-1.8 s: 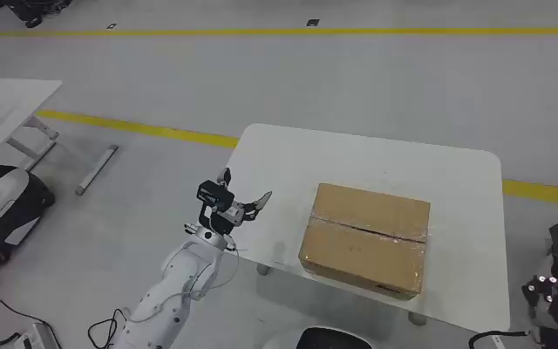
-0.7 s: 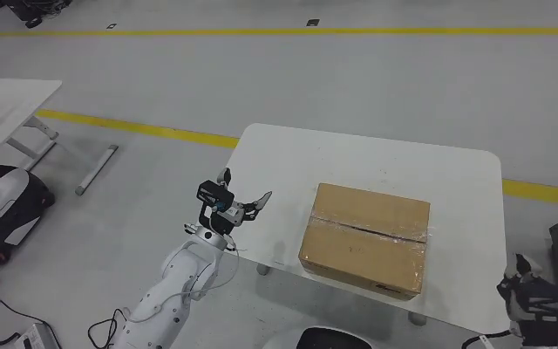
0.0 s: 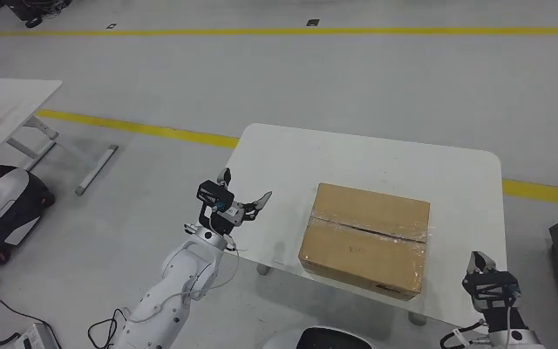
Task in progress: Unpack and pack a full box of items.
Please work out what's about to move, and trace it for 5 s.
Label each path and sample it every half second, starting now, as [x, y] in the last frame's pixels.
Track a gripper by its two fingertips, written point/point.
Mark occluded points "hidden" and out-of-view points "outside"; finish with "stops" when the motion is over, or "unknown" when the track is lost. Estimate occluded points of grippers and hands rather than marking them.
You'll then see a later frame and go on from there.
brown cardboard box: [365, 240] [351, 236] [336, 232] [324, 229] stops
clear packing tape strip: [369, 230] [354, 226] [340, 222] [329, 218] [329, 218] [329, 218] [329, 218] [328, 218] [322, 214] [307, 208] [292, 202]
robot's left gripper: [225, 169]/[273, 195] [225, 169]/[273, 195] [225, 169]/[273, 195] [248, 168]/[295, 203] [294, 188]/[332, 234] [316, 195]/[350, 246] [348, 194]/[375, 242] [352, 195]/[371, 232] [356, 209]/[357, 209] [336, 191]/[336, 192] [269, 177]/[269, 178]
robot's right gripper: [469, 251]/[470, 251] [417, 240]/[418, 240] [379, 229]/[379, 229] [440, 238]/[441, 238] [468, 250]/[469, 250] [461, 245]/[462, 245] [473, 247]/[473, 247] [472, 247]/[472, 247] [467, 246]/[467, 246] [433, 237]/[433, 236] [386, 234]/[386, 233]

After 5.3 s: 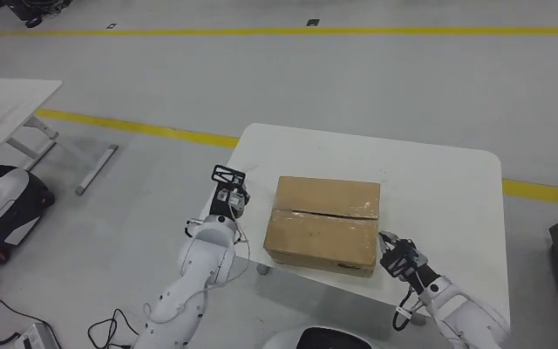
clear packing tape strip: [283, 199] [265, 200] [251, 201] [246, 204] [243, 208] [240, 212] [239, 215] [239, 216] [233, 219] [232, 220] [238, 221]
robot's left gripper: [240, 176]/[241, 176] [207, 178]/[208, 178] [198, 184]/[198, 184] [191, 192]/[220, 189] [187, 206]/[219, 189] [187, 209]/[211, 187] [190, 207]/[218, 189] [195, 207]/[222, 187] [182, 213]/[196, 185] [177, 212]/[183, 180] [206, 205]/[219, 182]
robot's right gripper: [376, 233]/[376, 233] [371, 235]/[372, 235] [372, 235]/[373, 235] [373, 235]/[373, 235] [372, 235]/[372, 235] [371, 231]/[371, 231] [360, 236]/[360, 236] [360, 235]/[360, 235] [360, 237]/[360, 237] [359, 238]/[360, 237] [381, 226]/[381, 226]

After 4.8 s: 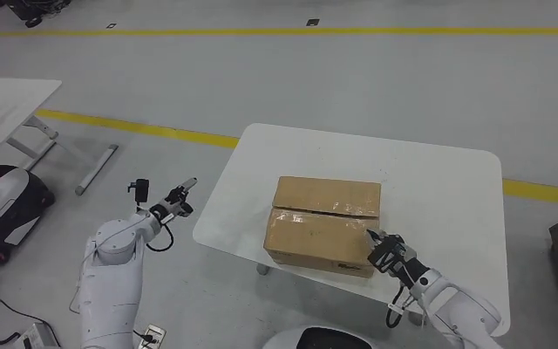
clear packing tape strip: [233, 220] [246, 222] stops
robot's left gripper: [187, 206]/[195, 178] [244, 213]/[269, 207] [270, 225]/[300, 228] [270, 225]/[300, 228] [271, 205]/[309, 224] [276, 185]/[314, 223] [279, 181]/[313, 222] [293, 174]/[316, 217] [294, 177]/[311, 220] [304, 174]/[315, 205] [317, 194]/[317, 195]
robot's right gripper: [364, 231]/[365, 230] [411, 225]/[411, 224] [414, 232]/[415, 232] [365, 246]/[366, 246] [390, 243]/[390, 243] [407, 246]/[407, 246] [410, 248]/[411, 247] [415, 250]/[415, 250] [414, 250]/[415, 250] [414, 252]/[415, 252] [423, 247]/[424, 247]

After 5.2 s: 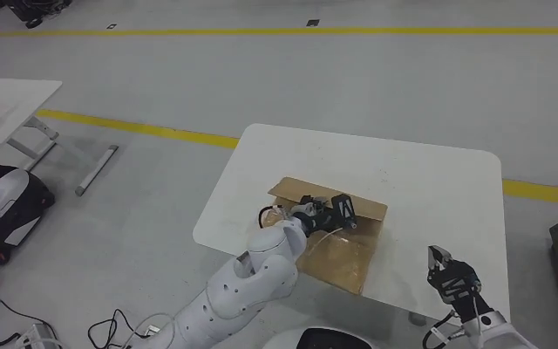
brown cardboard box: [323, 235] [322, 235] [323, 229] [324, 222] stops
robot's left gripper: [321, 199]/[321, 200] [318, 190]/[322, 202] [312, 138]/[332, 180] [317, 126]/[334, 165] [322, 132]/[335, 170] [298, 138]/[326, 181] [263, 158]/[297, 203] [255, 161]/[290, 205] [244, 171]/[277, 214] [242, 174]/[275, 218] [242, 174]/[275, 218]
robot's right gripper: [425, 246]/[426, 246] [428, 246]/[428, 245] [432, 245]/[432, 245] [436, 245]/[436, 244] [436, 245]/[436, 245] [429, 243]/[430, 243] [403, 253]/[403, 252] [395, 259]/[395, 259] [373, 247]/[374, 247] [370, 249]/[370, 249] [375, 229]/[376, 229]

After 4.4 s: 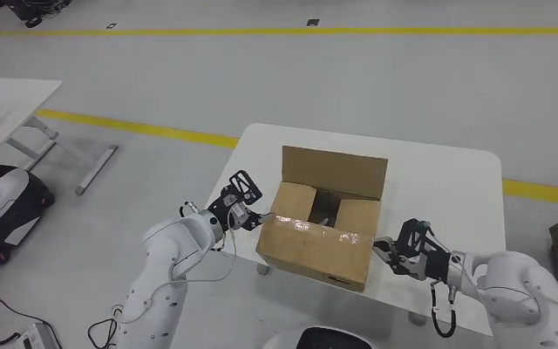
robot's left gripper: [242, 174]/[275, 218] [242, 174]/[275, 218] [242, 174]/[275, 218] [242, 174]/[275, 218] [242, 174]/[275, 218] [242, 174]/[274, 218] [249, 181]/[276, 226] [258, 188]/[278, 238] [269, 198]/[280, 253] [265, 202]/[273, 257] [259, 193]/[273, 246]
robot's right gripper: [371, 249]/[371, 248] [378, 228]/[379, 228] [364, 241]/[372, 227] [358, 247]/[365, 234] [349, 246]/[349, 246] [360, 228]/[360, 227] [356, 238]/[356, 238] [355, 243]/[357, 237] [370, 260]/[383, 209] [337, 260]/[338, 251] [332, 270]/[332, 269]

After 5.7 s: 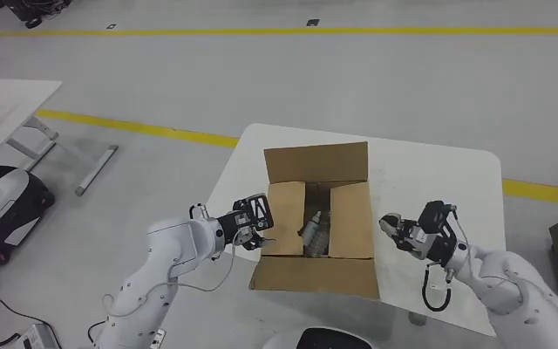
brown cardboard box: [316, 220] [311, 222] [302, 225] [302, 225] [302, 225] [302, 225] [302, 225] [308, 229] [318, 235] [325, 240] [325, 242]
clear packing tape strip: hidden hidden hidden hidden [242, 218] [242, 218] [242, 218] [244, 223] [248, 231] stops
small white bottle: [310, 229] [305, 229] [297, 229] [297, 229] [297, 229] [297, 229] [297, 229] [303, 232] [313, 237] [316, 238] [312, 236]
clear plastic bottle: [319, 241] [313, 242] [302, 243] [302, 243] [302, 243] [302, 243] [302, 243] [308, 247] [318, 254] [324, 258] [324, 260]
robot's left gripper: [259, 192]/[274, 245] [259, 192]/[274, 245] [261, 190]/[278, 242] [266, 191]/[291, 238] [271, 199]/[297, 243] [269, 199]/[295, 237] [265, 198]/[285, 223] [277, 206]/[278, 206] [286, 215]/[287, 215] [277, 208]/[286, 214] [250, 193]/[269, 203]
robot's right gripper: [377, 222]/[377, 221] [361, 246]/[361, 246] [356, 245]/[356, 245] [393, 230]/[393, 229] [393, 229]/[393, 229] [393, 229]/[393, 229] [393, 229]/[393, 229] [393, 229]/[393, 229] [394, 227]/[394, 227] [371, 243]/[371, 242] [371, 242]/[371, 242]

